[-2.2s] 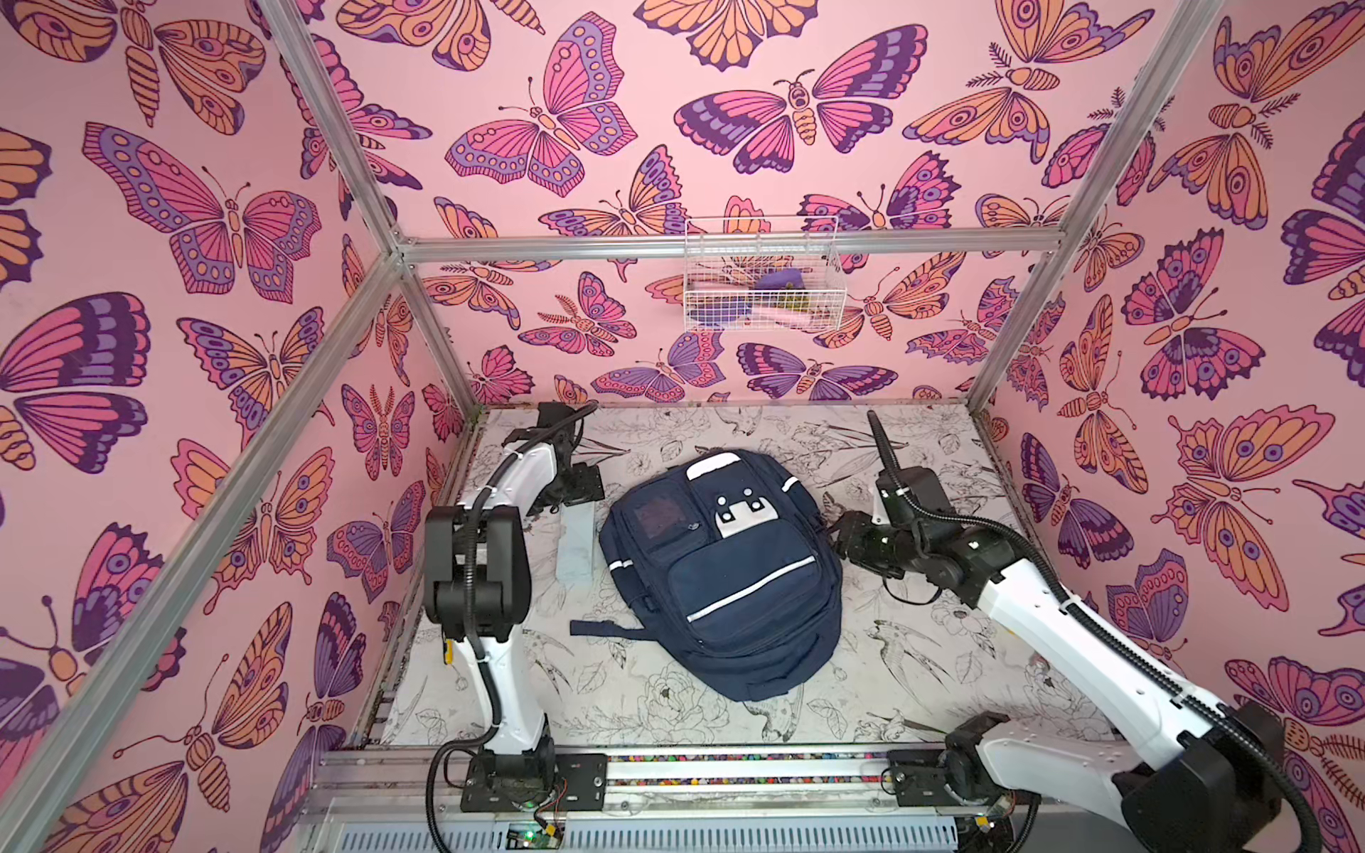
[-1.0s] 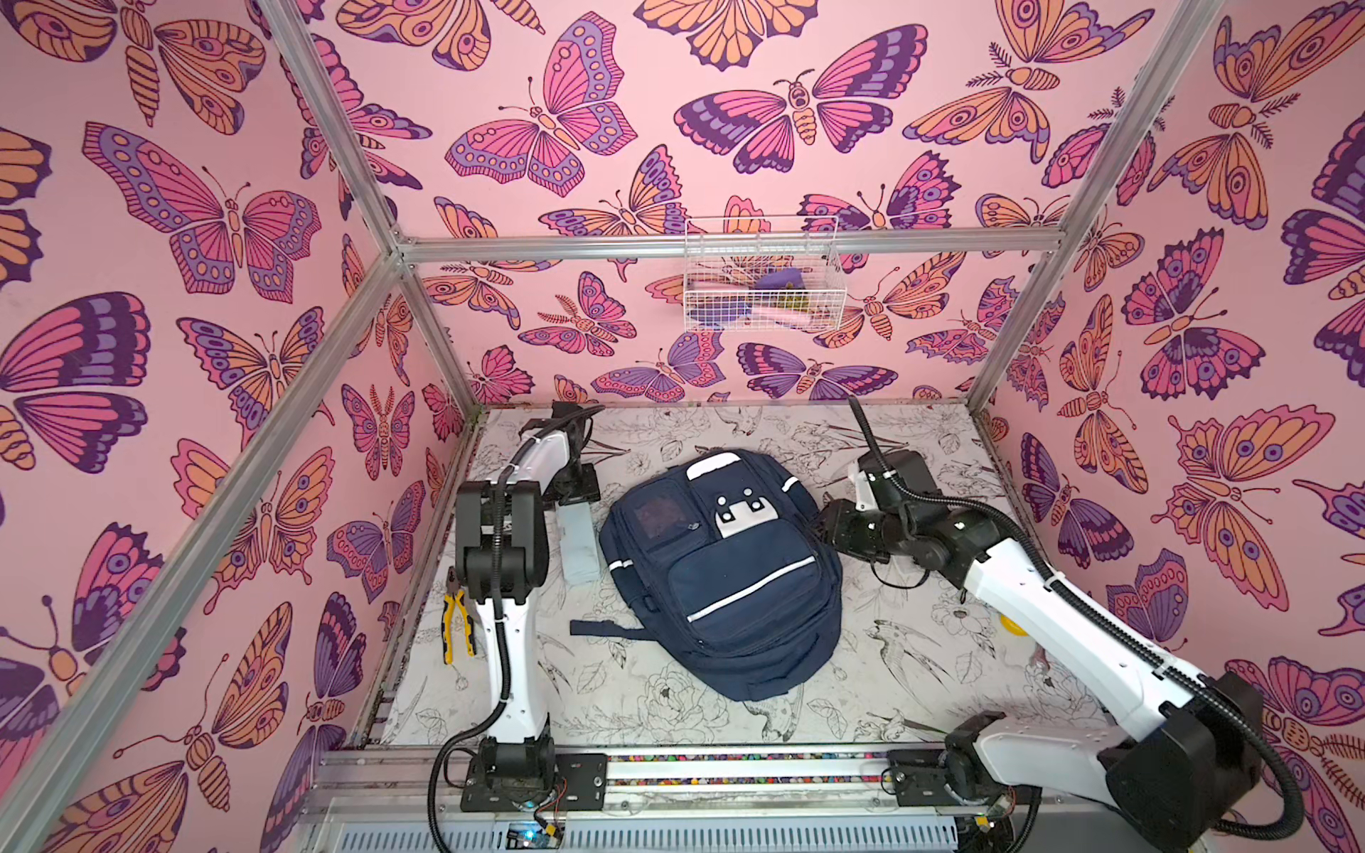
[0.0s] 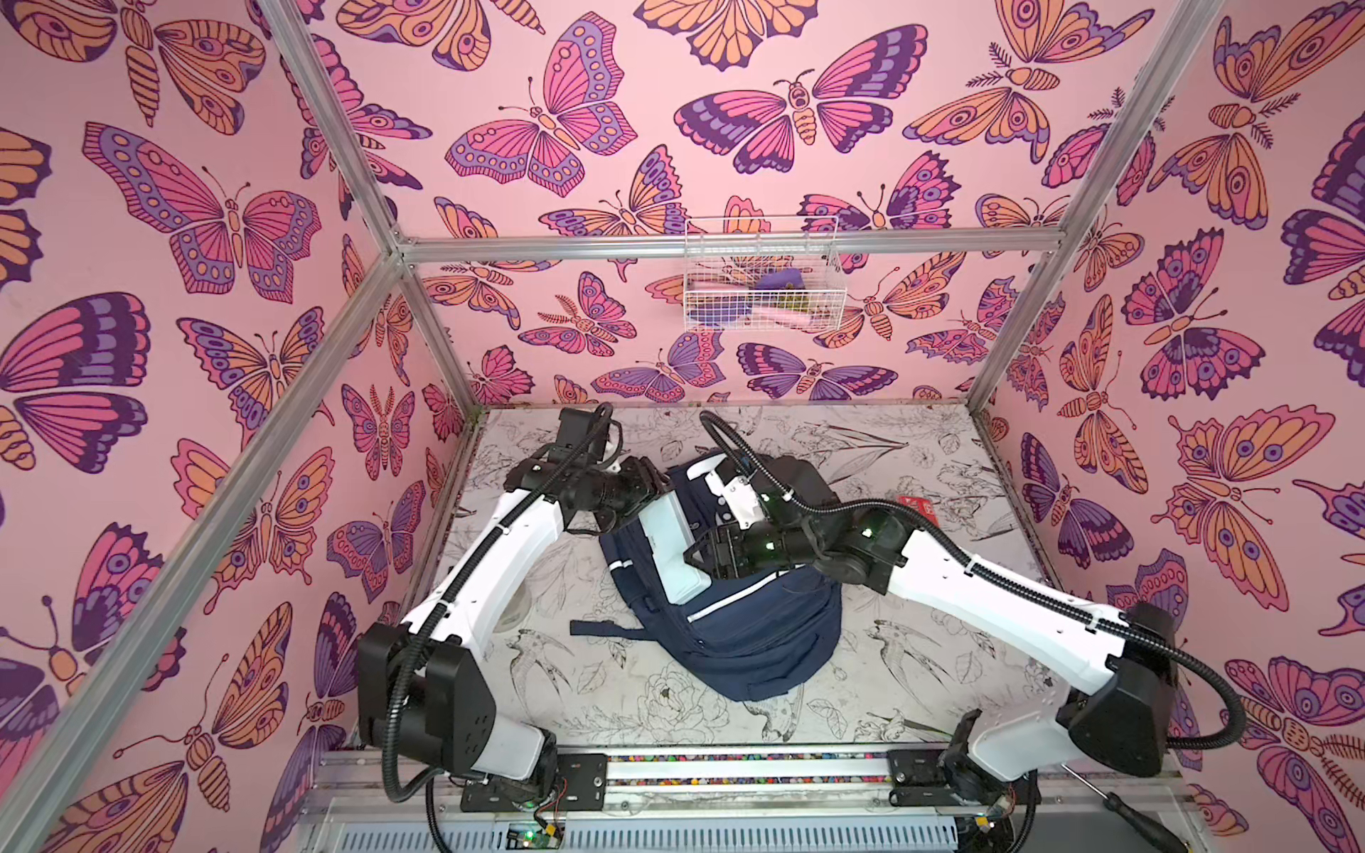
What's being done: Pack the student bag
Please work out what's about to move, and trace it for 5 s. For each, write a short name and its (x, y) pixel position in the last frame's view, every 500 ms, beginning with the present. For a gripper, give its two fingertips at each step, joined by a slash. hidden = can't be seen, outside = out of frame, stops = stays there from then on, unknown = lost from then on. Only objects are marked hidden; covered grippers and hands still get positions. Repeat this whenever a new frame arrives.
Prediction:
light blue pencil case: (674, 546) (683, 542) (690, 541) (737, 528) (844, 522) (911, 548) (887, 561) (821, 570) (770, 584) hidden hidden
left gripper: (640, 510)/(668, 493) (651, 501)/(679, 484) (658, 499)/(685, 483) (685, 501)/(699, 479) (752, 548)/(758, 520) (803, 610)/(818, 595) (782, 596)/(794, 586) (742, 570)/(753, 559) (716, 576)/(729, 565) stops
right gripper: (693, 565)/(702, 540) (698, 565)/(709, 543) (705, 565)/(715, 547) (750, 558)/(758, 541) (850, 559)/(858, 542) (909, 583)/(920, 566) (891, 594)/(901, 577) (834, 596)/(845, 582) (777, 594)/(787, 580) (789, 577)/(796, 560) (824, 565)/(828, 546)

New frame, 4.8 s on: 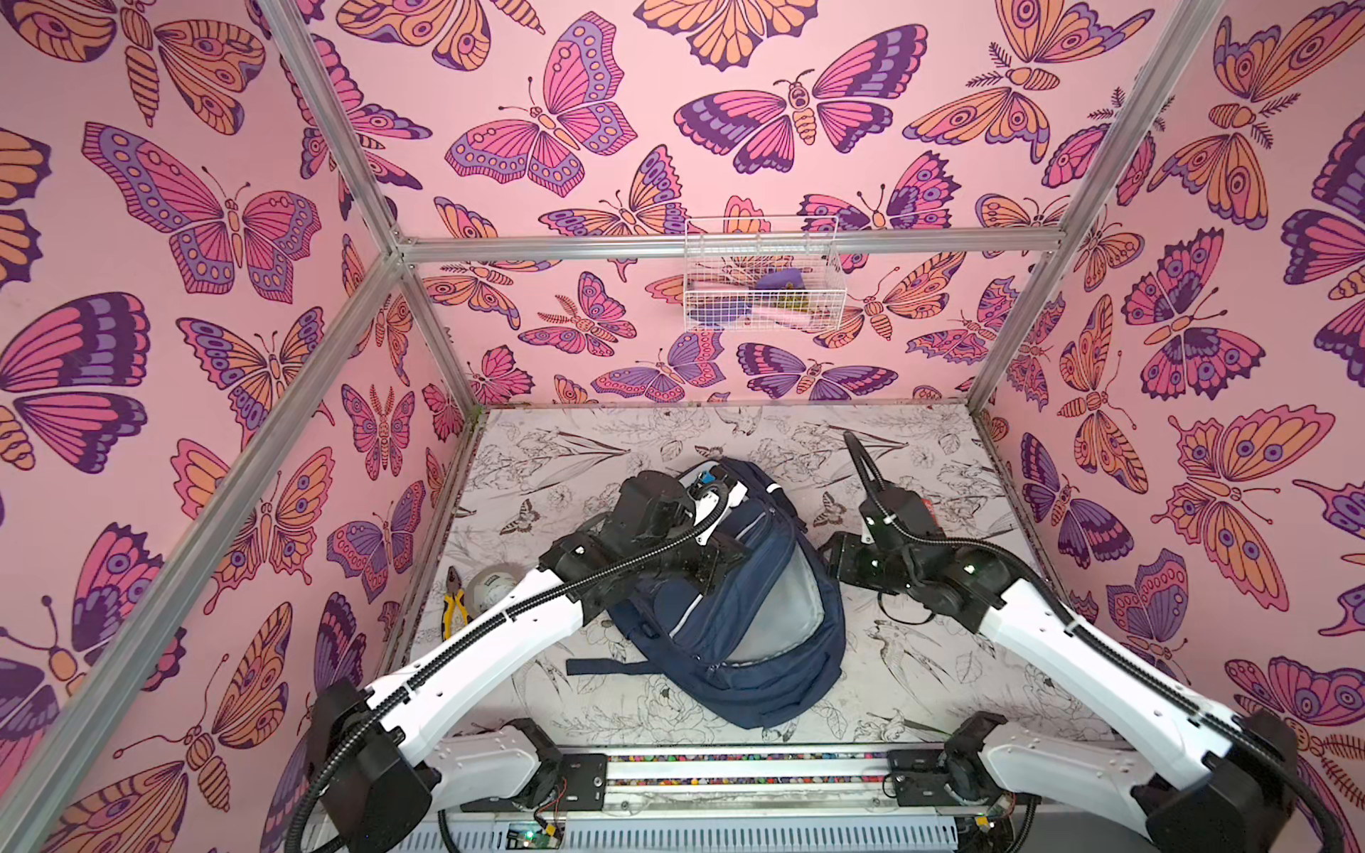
navy blue backpack: (729, 591) (728, 592) (727, 593) (727, 593) (727, 593) (738, 569) (736, 563) (732, 559) (733, 558) (743, 554) (751, 549)
left gripper: (719, 578)/(732, 565) (731, 576)/(739, 553) (734, 578)/(739, 549) (704, 598)/(711, 575) (674, 618)/(682, 601) (680, 557)/(685, 546) (680, 569)/(685, 558) (687, 590)/(693, 579) (686, 590)/(692, 579) (683, 576)/(688, 566) (681, 565)/(685, 554)
right gripper: (821, 563)/(825, 544) (828, 568)/(833, 549) (831, 572)/(836, 553) (818, 575)/(822, 559) (804, 578)/(808, 565) (802, 580)/(806, 569) (798, 568)/(802, 557) (801, 564)/(804, 549) (799, 584)/(799, 563) (741, 592)/(744, 574) (690, 601)/(694, 584)

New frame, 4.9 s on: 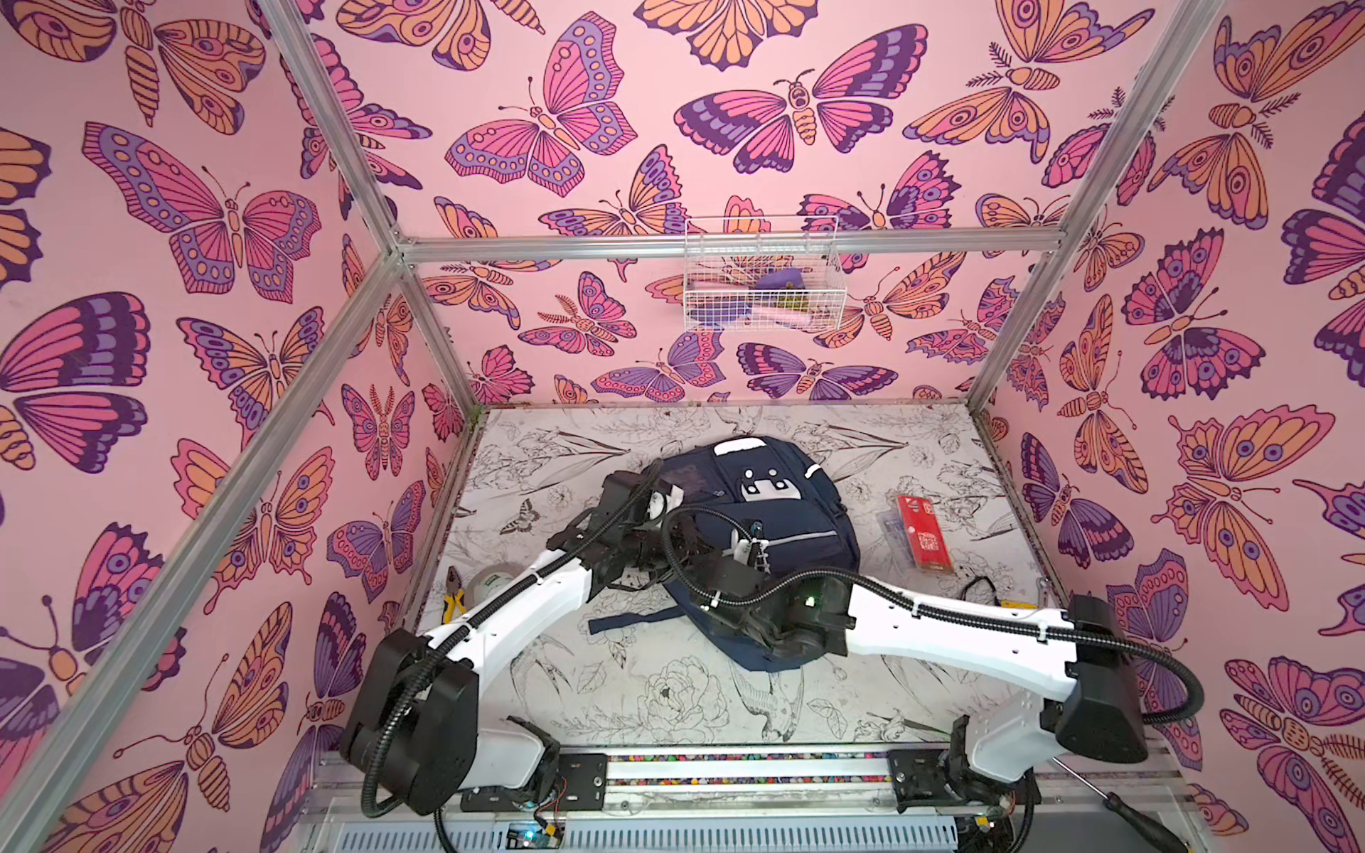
right gripper: (695, 599)/(700, 582) (669, 607)/(673, 592) (656, 609)/(660, 595) (662, 604)/(666, 590) (665, 601)/(669, 588) (669, 598)/(674, 586) (681, 599)/(686, 587) (703, 602)/(710, 592) (725, 606)/(734, 598) (751, 609)/(761, 603) (766, 608)/(776, 602)

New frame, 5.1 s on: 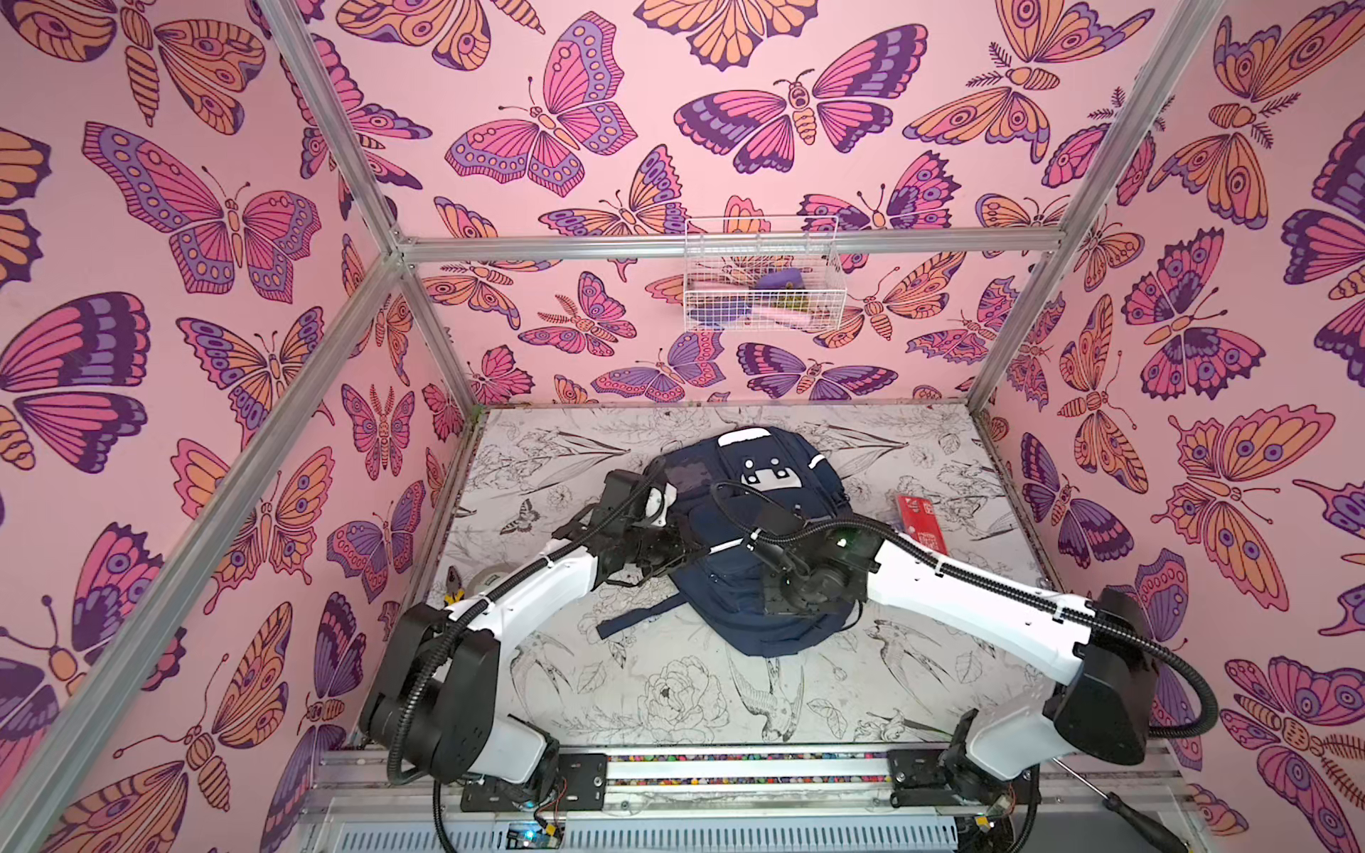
navy blue backpack: (751, 540) (738, 540) (735, 541) (734, 544) stops
left gripper: (687, 559)/(691, 548) (646, 552)/(655, 520) (658, 589)/(670, 558) (667, 601)/(677, 580) (663, 594)/(671, 579) (644, 580)/(651, 569) (636, 578)/(642, 567) (629, 574)/(642, 544) (661, 581)/(677, 550) (685, 592)/(701, 554) (690, 592)/(701, 569)
right gripper: (768, 608)/(778, 601) (734, 606)/(744, 599) (721, 609)/(732, 602) (713, 614)/(723, 607) (715, 615)/(725, 608) (732, 608)/(742, 601) (747, 603)/(757, 597) stops

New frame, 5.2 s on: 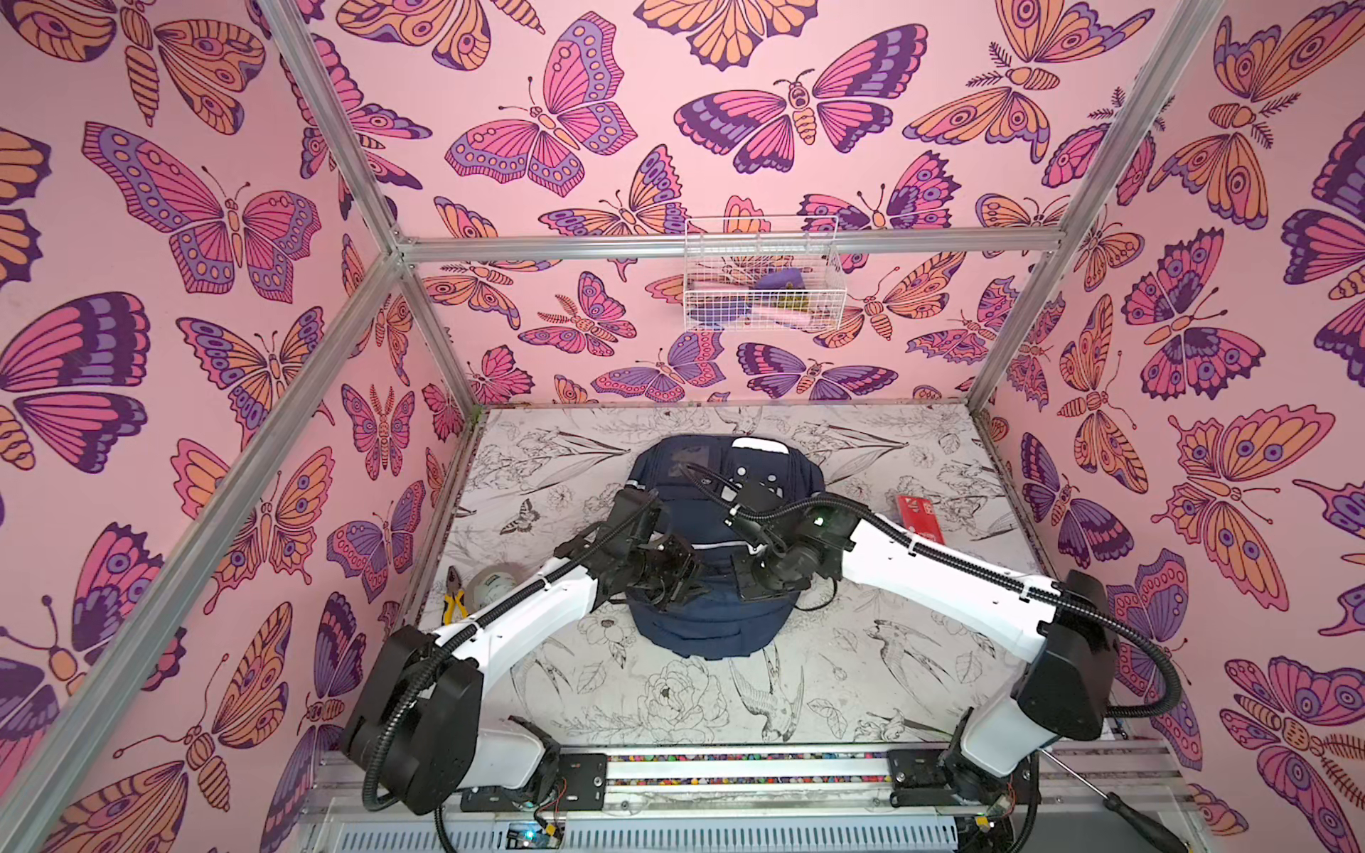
left gripper: (691, 591)/(700, 576) (690, 588)/(699, 573) (689, 584)/(698, 571) (689, 582)/(697, 569) (689, 582)/(697, 569) (688, 582)/(697, 569) (685, 583)/(693, 571) (680, 586)/(689, 573) (676, 589)/(684, 576) (675, 589)/(683, 576) (674, 567)/(681, 546)
right gripper: (742, 597)/(753, 591) (763, 578)/(773, 572) (784, 560)/(793, 553) (800, 542)/(809, 535) (804, 532)/(813, 526) (808, 531)/(816, 525) (811, 541)/(819, 534) (811, 550)/(819, 543) (812, 557)/(820, 550) (817, 557)/(825, 550) (809, 551)/(815, 539)

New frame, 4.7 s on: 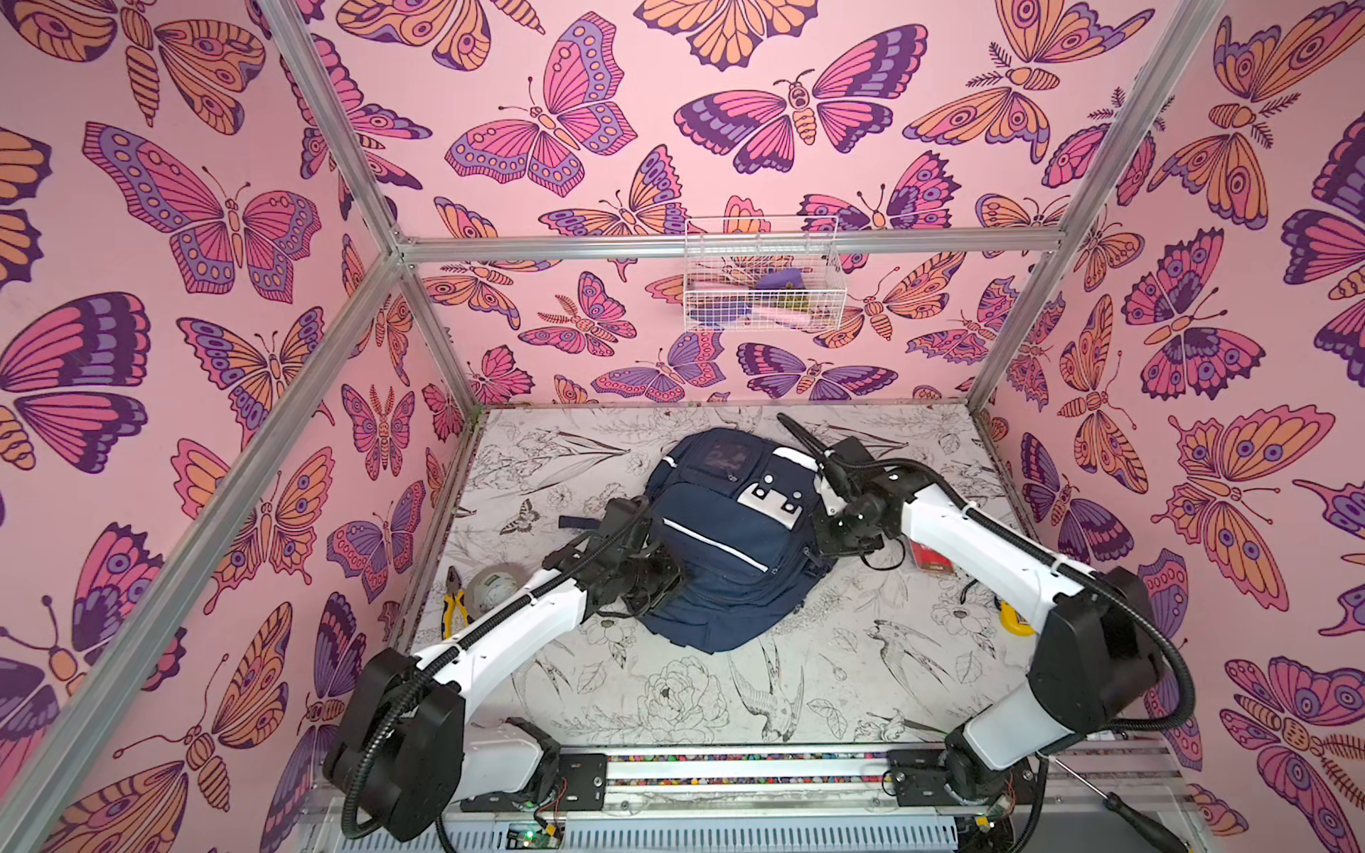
left gripper: (674, 589)/(682, 576) (674, 552)/(680, 527) (687, 575)/(698, 550) (700, 597)/(717, 574) (702, 586)/(714, 574) (708, 578)/(721, 567) stops
right gripper: (819, 557)/(827, 550) (802, 548)/(806, 531) (791, 551)/(796, 535) (781, 554)/(785, 540) (802, 522)/(806, 512) (804, 516)/(808, 505) (804, 522)/(808, 512) (799, 532)/(803, 522) (793, 542)/(798, 531) (794, 552)/(799, 540) (800, 561)/(804, 548)

